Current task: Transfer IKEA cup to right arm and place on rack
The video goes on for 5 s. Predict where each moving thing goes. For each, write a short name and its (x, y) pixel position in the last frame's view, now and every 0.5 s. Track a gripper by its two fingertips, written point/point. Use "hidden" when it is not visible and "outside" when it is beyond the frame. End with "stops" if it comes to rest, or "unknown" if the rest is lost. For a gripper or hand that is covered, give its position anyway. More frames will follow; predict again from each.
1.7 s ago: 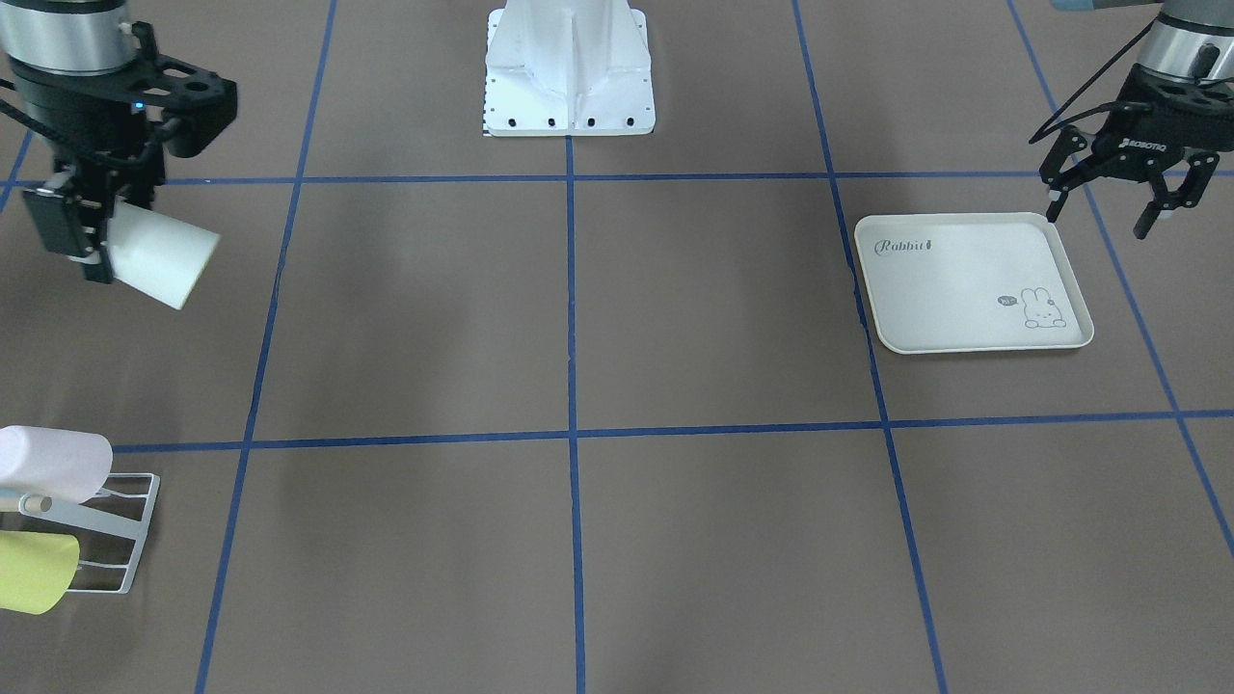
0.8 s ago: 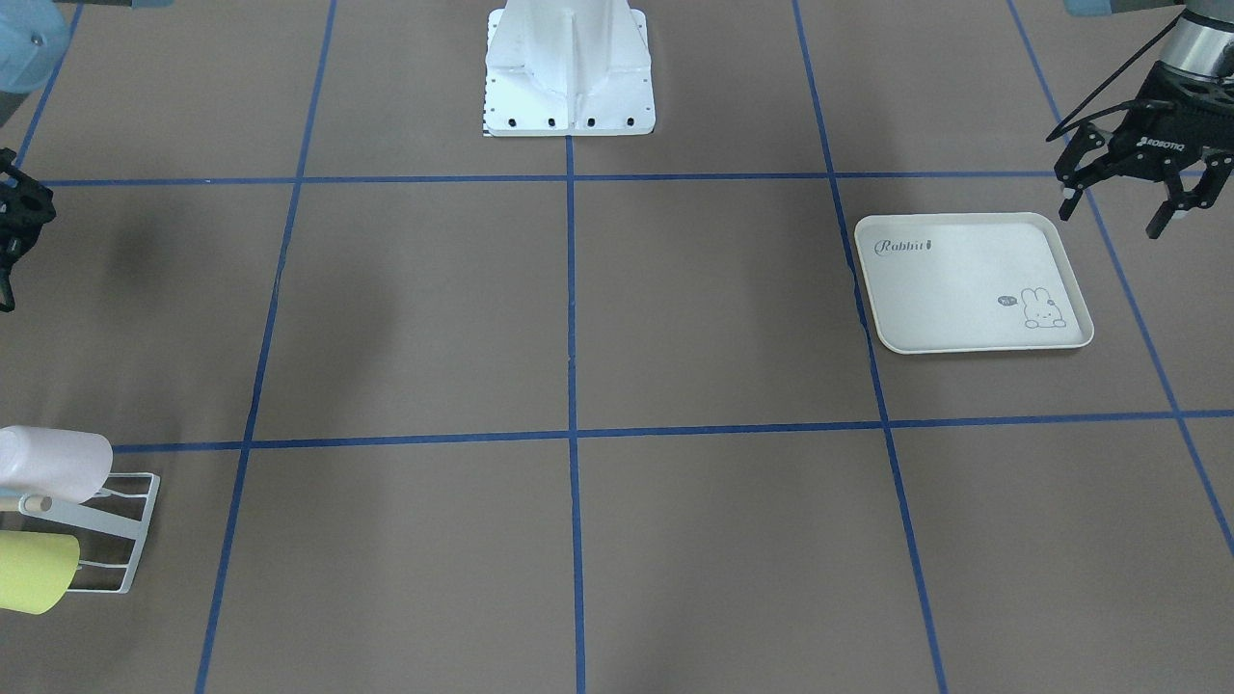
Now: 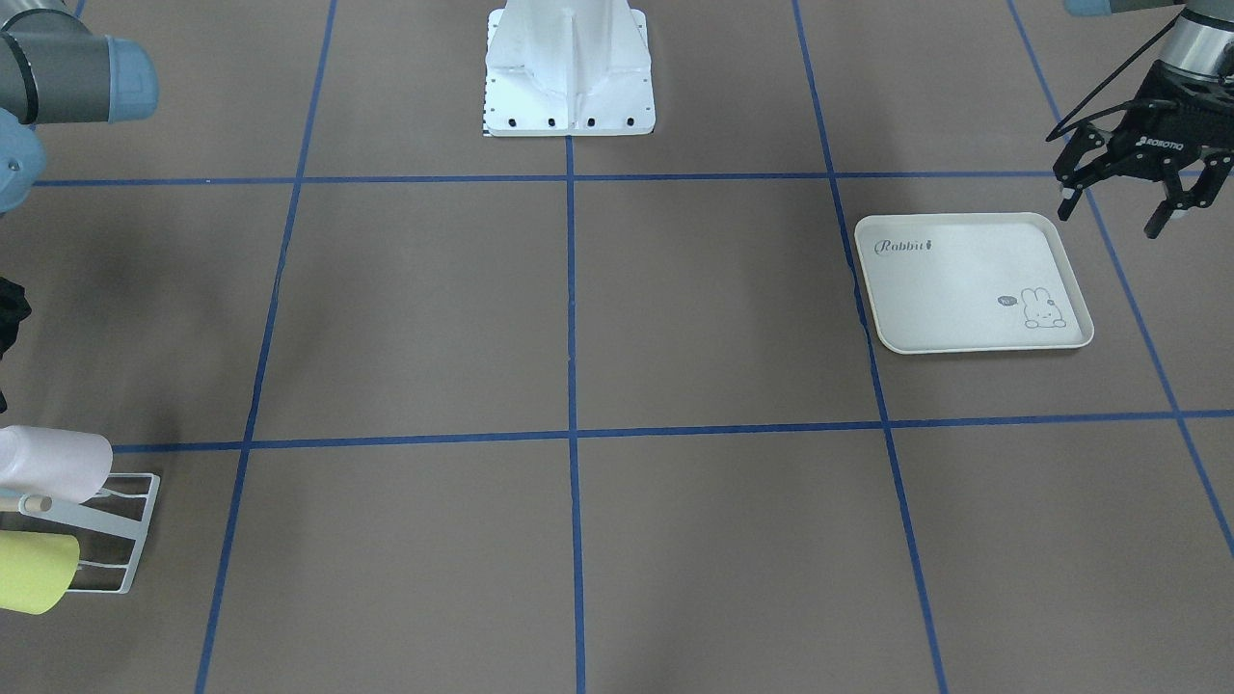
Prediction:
robot's left gripper: (1145, 234)/(1065, 218) (1146, 233)/(1066, 217) (1146, 232)/(1066, 216) (1146, 231)/(1066, 215) (1146, 231)/(1066, 215) (1147, 231)/(1066, 215) (1146, 231)/(1066, 216) (1145, 230)/(1065, 215) (1136, 228)/(1058, 211) (1142, 220)/(1073, 201) outside/(1206, 198)

